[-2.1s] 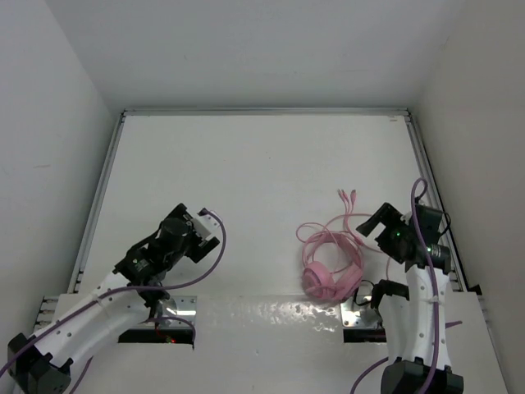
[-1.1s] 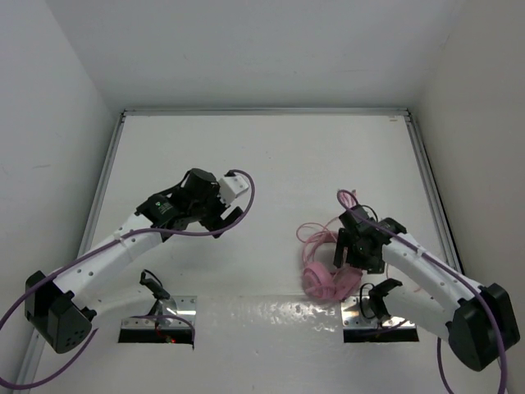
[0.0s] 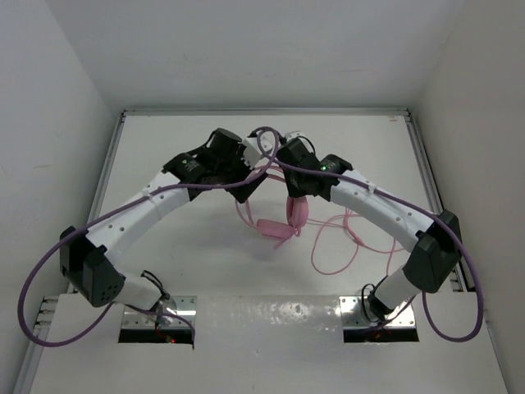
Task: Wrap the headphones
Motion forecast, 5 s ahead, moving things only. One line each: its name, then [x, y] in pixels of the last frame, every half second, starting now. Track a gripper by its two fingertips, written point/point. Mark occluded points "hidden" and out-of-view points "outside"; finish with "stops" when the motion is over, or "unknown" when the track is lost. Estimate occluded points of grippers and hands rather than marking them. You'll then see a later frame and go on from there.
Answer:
pink wired headphones: [276, 209] [266, 217] [266, 218] [265, 178] [252, 133] [238, 114] [242, 99] [243, 92] [238, 118] [235, 142] [237, 145]
robot's left gripper: [233, 170]/[250, 190] [243, 181]/[243, 181] [243, 185]/[243, 185] [260, 141]/[260, 141] [212, 126]/[212, 125] [201, 115]/[201, 115] [201, 94]/[202, 93] [209, 89]/[209, 89] [202, 117]/[202, 117] [199, 138]/[199, 138] [200, 137]/[201, 137]
robot's right gripper: [296, 187]/[297, 186] [286, 193]/[291, 191] [285, 160]/[308, 150] [337, 160]/[368, 152] [317, 183]/[340, 170] [284, 185]/[305, 172] [289, 177]/[299, 173] [261, 191]/[261, 191] [255, 195]/[255, 195] [271, 190]/[271, 190] [282, 155]/[282, 155]

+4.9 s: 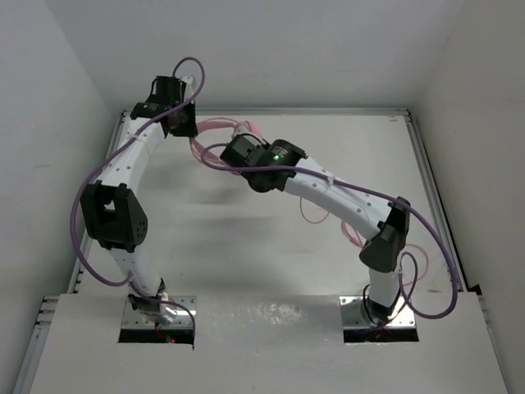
pink wired headphones: [232, 146] [253, 142] [251, 137] [244, 161] [252, 159] [253, 151] [244, 116] [235, 95] [213, 81] [209, 128] [229, 172]
robot's left gripper: [196, 133]/[196, 133] [220, 129]/[220, 129] [218, 128]/[219, 128] [215, 142]/[215, 142] [227, 138]/[227, 138] [234, 123]/[234, 123] [210, 87]/[211, 87] [207, 76]/[207, 76] [182, 86]/[183, 85] [170, 121]/[171, 121] [201, 149]/[202, 149]
robot's right gripper: [289, 163]/[289, 163] [262, 165]/[262, 165] [241, 162]/[241, 162] [278, 139]/[278, 139] [288, 127]/[290, 125] [291, 159]/[313, 151] [308, 214]/[323, 202] [321, 214]/[321, 214] [257, 209]/[257, 209] [215, 182]/[215, 182] [281, 117]/[281, 117]

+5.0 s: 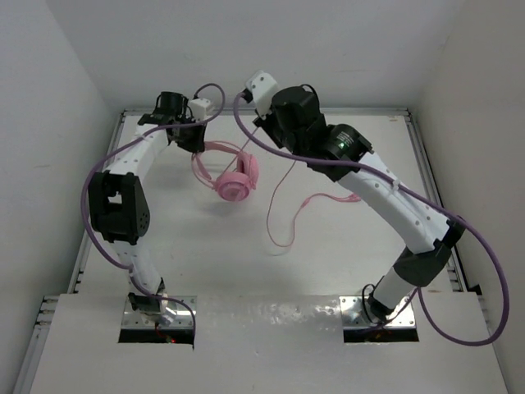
pink wired headphones: [229, 172] [235, 161] [239, 140] [241, 116] [244, 94] [244, 89] [239, 86] [220, 84] [208, 156] [228, 180] [234, 159]
robot's left gripper: [201, 148]/[202, 148] [213, 137]/[214, 137] [218, 107]/[218, 107] [213, 84]/[213, 84] [212, 63]/[213, 63] [213, 56]/[213, 56] [209, 53]/[210, 53] [184, 80]/[184, 80] [180, 133]/[180, 133] [210, 150]/[210, 150] [217, 120]/[218, 120]
robot's right gripper: [276, 118]/[276, 118] [304, 109]/[304, 109] [273, 159]/[286, 155] [281, 195]/[295, 191] [268, 200]/[282, 193] [252, 193]/[266, 185] [252, 200]/[252, 200] [208, 226]/[208, 226] [219, 179]/[219, 179] [286, 125]/[286, 125] [302, 127]/[302, 127]

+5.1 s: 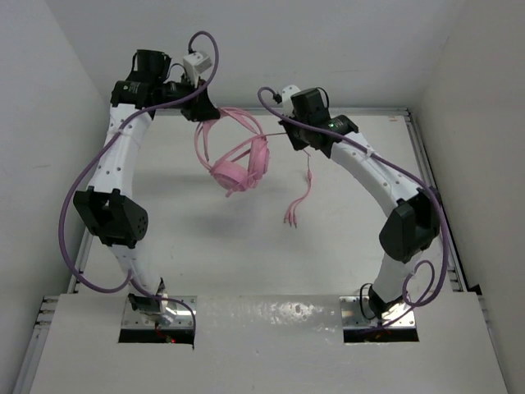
pink wired headphones: [235, 154] [237, 145] [234, 138] [234, 130] [231, 120] [225, 106] [223, 128] [219, 167] [217, 184] [220, 175] [226, 173]
robot's left gripper: [218, 114]/[218, 114] [220, 105]/[220, 105] [215, 98]/[216, 98] [214, 94]/[214, 94] [209, 88]/[209, 88] [197, 92]/[197, 92] [189, 103]/[189, 102] [191, 141]/[191, 141] [199, 151]/[200, 151] [200, 141]/[200, 142] [202, 146]/[202, 147]
robot's right gripper: [295, 138]/[296, 137] [268, 167]/[286, 158] [282, 204]/[296, 191] [268, 211]/[277, 196] [275, 205]/[275, 205] [267, 220]/[267, 220] [207, 221]/[207, 221] [200, 184]/[200, 184] [265, 128]/[265, 128] [235, 235]/[238, 217] [228, 250]/[227, 232]

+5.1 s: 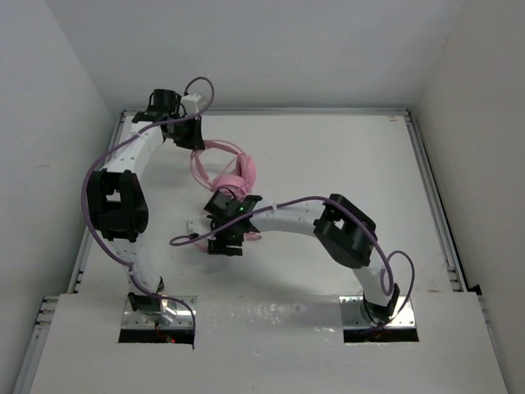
pink wired headphones: [226, 172] [229, 166] [233, 164] [233, 169] [236, 163] [233, 144] [225, 133] [221, 127] [221, 140] [219, 176] [216, 190]
robot's left gripper: [202, 146]/[202, 146] [203, 142]/[204, 142] [208, 137]/[209, 137] [209, 146]/[209, 146] [212, 143]/[212, 143] [204, 123]/[205, 123] [193, 107]/[194, 107] [188, 103]/[189, 103] [194, 118]/[195, 118] [202, 148]/[203, 148] [207, 156]/[207, 156]
robot's right gripper: [230, 252]/[229, 235] [246, 243]/[246, 243] [260, 184]/[260, 184] [281, 43]/[281, 43] [236, 111]/[236, 111] [238, 159]/[238, 159] [287, 169]/[287, 169] [264, 178]/[264, 178] [177, 112]/[177, 112] [261, 43]/[261, 43] [351, 47]/[351, 47]

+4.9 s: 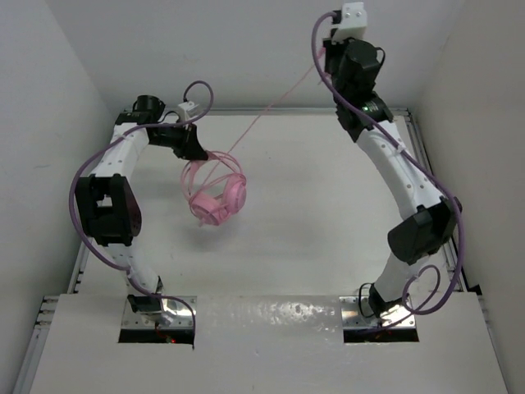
pink wired headphones: [216, 191] [219, 176] [224, 134] [212, 91] [209, 134] [216, 151] [224, 155] [221, 159] [222, 150] [205, 144] [183, 157]
robot's left gripper: [207, 156]/[207, 156] [208, 150]/[209, 150] [204, 101]/[204, 101] [176, 83]/[176, 82] [173, 118]/[173, 118] [191, 134]/[192, 134] [201, 128]/[201, 128] [203, 123]/[203, 123] [197, 121]/[197, 121] [165, 127]/[165, 127] [132, 149]/[132, 149]
robot's right gripper: [338, 39]/[338, 39] [379, 77]/[379, 77] [308, 164]/[308, 164] [217, 214]/[217, 214] [164, 182]/[164, 182] [244, 99]/[244, 99] [270, 96]/[270, 96] [262, 148]/[275, 139] [260, 124]/[282, 117] [265, 160]/[286, 153] [259, 179]/[279, 171]

